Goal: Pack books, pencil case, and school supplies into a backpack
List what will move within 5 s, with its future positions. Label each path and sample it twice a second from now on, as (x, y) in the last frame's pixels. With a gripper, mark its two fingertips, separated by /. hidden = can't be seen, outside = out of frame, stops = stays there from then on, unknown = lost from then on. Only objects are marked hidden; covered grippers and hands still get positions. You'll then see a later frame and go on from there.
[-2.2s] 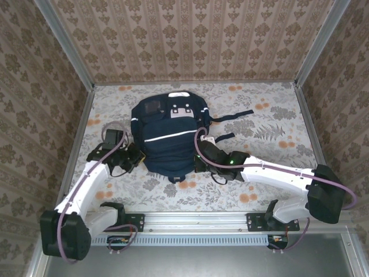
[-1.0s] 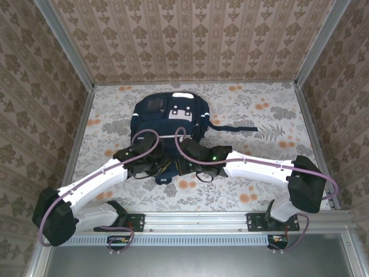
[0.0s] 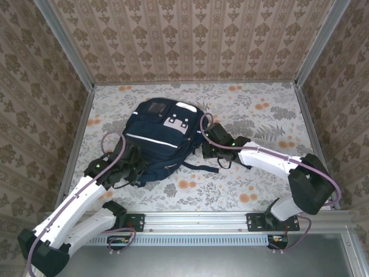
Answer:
navy blue backpack: (163, 138) (164, 136) (156, 136) (150, 135) (150, 135) (150, 134) (150, 134) (150, 134) (148, 134) (148, 133) (146, 132)
left gripper: (146, 165)/(144, 170) (152, 163)/(149, 168) (157, 164)/(154, 169) (158, 164)/(155, 168) (155, 162)/(153, 165) (154, 161)/(152, 164) (154, 161)/(152, 164) (153, 160)/(150, 163) (145, 157)/(143, 161) (146, 157)/(144, 160) (147, 155)/(145, 158)
right gripper: (202, 149)/(204, 157) (185, 153)/(186, 161) (180, 147)/(180, 155) (175, 147)/(176, 155) (170, 153)/(172, 161) (166, 158)/(169, 165) (164, 162)/(170, 171) (166, 163)/(175, 175) (181, 153)/(186, 165) (164, 153)/(167, 161) (159, 146)/(159, 153)

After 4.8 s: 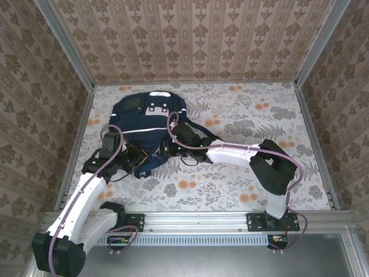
navy blue backpack: (147, 132) (144, 131) (145, 132) (146, 132) (146, 132) (152, 132) (157, 132) (161, 132) stops
right gripper: (160, 147)/(160, 155) (159, 144)/(157, 150) (171, 130)/(170, 136) (170, 131)/(169, 136) (169, 132)/(169, 136) (165, 143)/(166, 150) (161, 155)/(164, 163) (157, 163)/(161, 172) (157, 165)/(163, 175) (165, 161)/(172, 172) (178, 151)/(183, 162)

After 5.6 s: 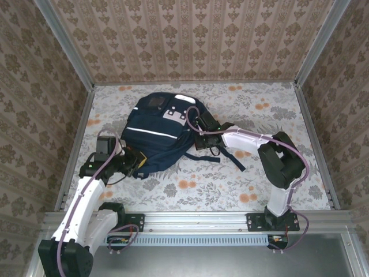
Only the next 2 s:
navy blue backpack: (163, 133) (170, 133) (172, 136) stops
left gripper: (146, 158)/(144, 162) (169, 158)/(166, 160) (181, 137)/(184, 145) (127, 128)/(130, 141) (98, 139)/(131, 134)
right gripper: (194, 140)/(197, 149) (204, 128)/(205, 136) (216, 118)/(216, 129) (242, 133)/(277, 133) (247, 134)/(283, 136)

